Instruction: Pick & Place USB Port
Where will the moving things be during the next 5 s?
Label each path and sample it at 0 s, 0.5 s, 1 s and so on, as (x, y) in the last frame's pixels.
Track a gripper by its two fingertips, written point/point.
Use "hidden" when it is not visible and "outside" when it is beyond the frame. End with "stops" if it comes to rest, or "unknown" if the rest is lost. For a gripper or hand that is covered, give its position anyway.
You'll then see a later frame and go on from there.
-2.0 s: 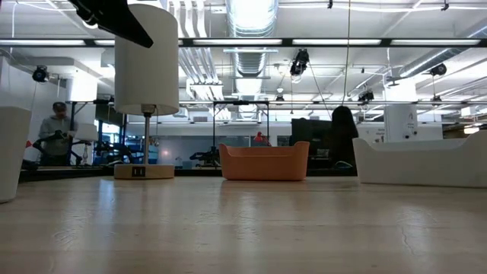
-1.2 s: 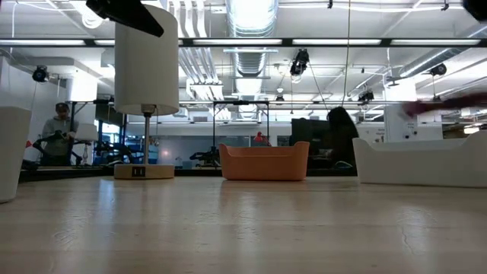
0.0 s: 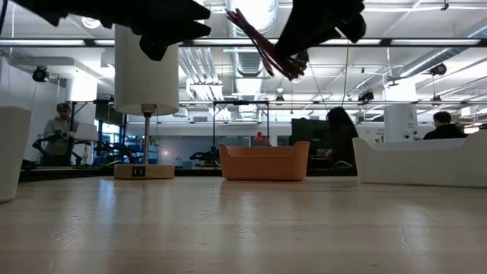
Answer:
red coiled USB cable: (268, 47) (253, 32) (256, 34) (255, 38) (247, 46) (233, 63) (181, 62) (76, 44) (11, 40) hidden hidden
robot's left gripper: (206, 29)/(205, 16) (232, 35)/(234, 20) (248, 30)/(253, 15) (250, 28)/(251, 24) (249, 32)/(250, 32) (244, 60)/(244, 60) (192, 61)/(192, 61) (98, 41)/(98, 41) outside outside outside
robot's right gripper: (279, 56)/(280, 56) (262, 43)/(263, 43) (263, 44)/(263, 44) (263, 44)/(264, 44) (260, 50)/(262, 51) (257, 50)/(265, 55) (264, 7)/(269, 17) (268, 10)/(272, 18) stops

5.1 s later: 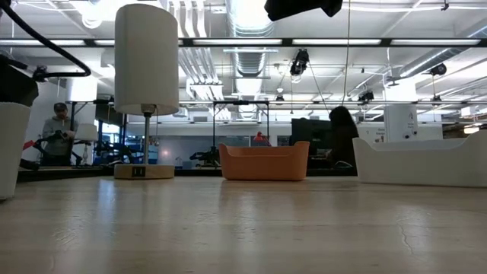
robot's left gripper: outside outside (76, 29)/(71, 24) (132, 10)/(131, 9) (121, 20)/(121, 18) (116, 46)/(117, 45) (112, 56)/(113, 55) (119, 43)/(119, 41) (116, 36)/(115, 34) (124, 46)/(124, 44) (124, 48)/(124, 46)
robot's right gripper: (269, 11)/(272, 17) (269, 11)/(272, 17) outside outside outside (330, 5)/(327, 10) (340, 13)/(337, 18) (341, 12)/(338, 16) (340, 16)/(337, 20) (351, 32)/(348, 36) (372, 41)/(369, 45)

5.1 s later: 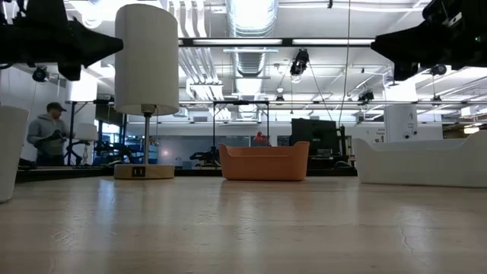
robot's left gripper: (124, 49)/(124, 48) (124, 56)/(125, 55) (126, 74)/(126, 73) (123, 66)/(122, 65) (131, 70)/(131, 69) (130, 86)/(130, 85) (129, 92)/(129, 91) stops
robot's right gripper: (374, 41)/(371, 46) (375, 51)/(372, 55) (375, 52)/(372, 56) (375, 51)/(372, 56) (375, 51)/(372, 54) (375, 56)/(372, 60) (375, 68)/(372, 72) (376, 81)/(373, 84) stops

